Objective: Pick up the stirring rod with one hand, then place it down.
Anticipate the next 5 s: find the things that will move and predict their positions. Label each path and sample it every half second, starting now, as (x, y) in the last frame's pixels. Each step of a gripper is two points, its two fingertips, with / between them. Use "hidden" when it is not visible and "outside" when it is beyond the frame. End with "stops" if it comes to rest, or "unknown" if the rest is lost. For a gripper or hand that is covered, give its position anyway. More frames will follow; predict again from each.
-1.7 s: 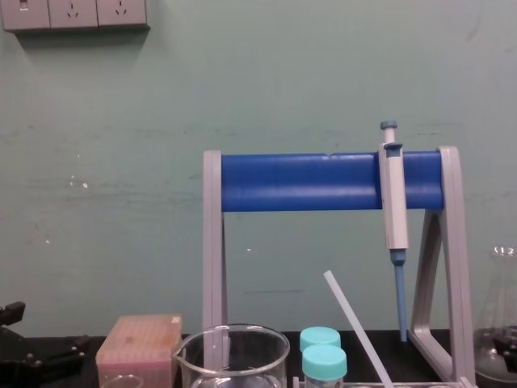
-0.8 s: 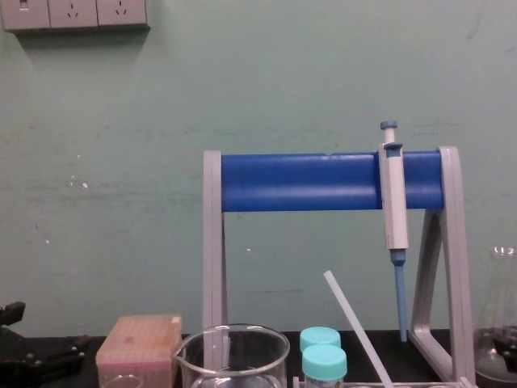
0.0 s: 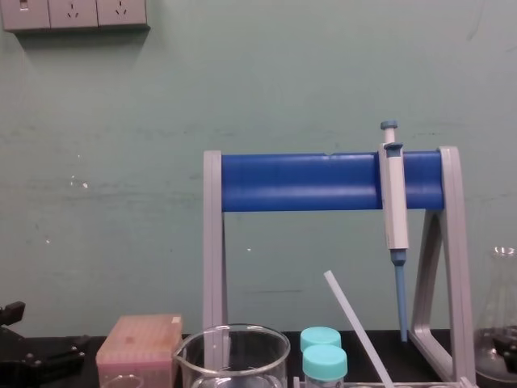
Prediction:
white stirring rod: (384, 374) (384, 374) (384, 374) (384, 374) (384, 374) (384, 374) (384, 374) (382, 368) (398, 299) (419, 215) (456, 179)
right black gripper: (496, 343)/(515, 314) (427, 331)/(459, 303) (357, 320)/(401, 292) (310, 316)/(358, 289) (297, 318)/(343, 294) (302, 314)/(339, 294) (315, 309)/(330, 300) (321, 300)/(330, 294) (349, 223)/(358, 218) (383, 129)/(392, 124) (421, 93)/(430, 88)

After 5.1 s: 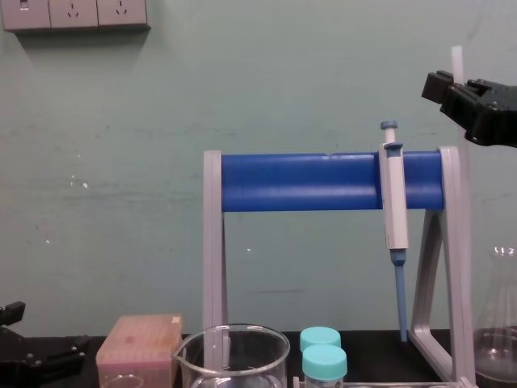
white stirring rod: (463, 174) (468, 178) (467, 181) (464, 183) (462, 186) (459, 188) (460, 191) (461, 194) (447, 216) (424, 251) (404, 286)
right black gripper: (427, 87)/(437, 82) (433, 91)/(442, 86) (432, 94)/(442, 89) (430, 97)/(440, 92) (427, 100)/(437, 95) (425, 102)/(435, 97) (426, 104)/(435, 99) (426, 107)/(436, 102) (412, 130)/(422, 125) (388, 166)/(398, 161) (368, 201)/(377, 196)

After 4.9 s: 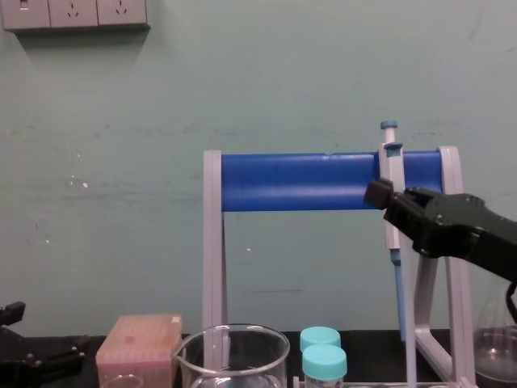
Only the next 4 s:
white stirring rod: (405, 280) (400, 310) (396, 340) (393, 354) (391, 359) (389, 363) (383, 374) stops
right black gripper: (369, 195)/(379, 190) (362, 225)/(371, 221) (354, 256)/(363, 251) (350, 272)/(359, 267) (346, 278)/(357, 271) (343, 284)/(355, 276) (332, 289)/(364, 272) (356, 301)/(401, 276) (460, 307)/(512, 284)

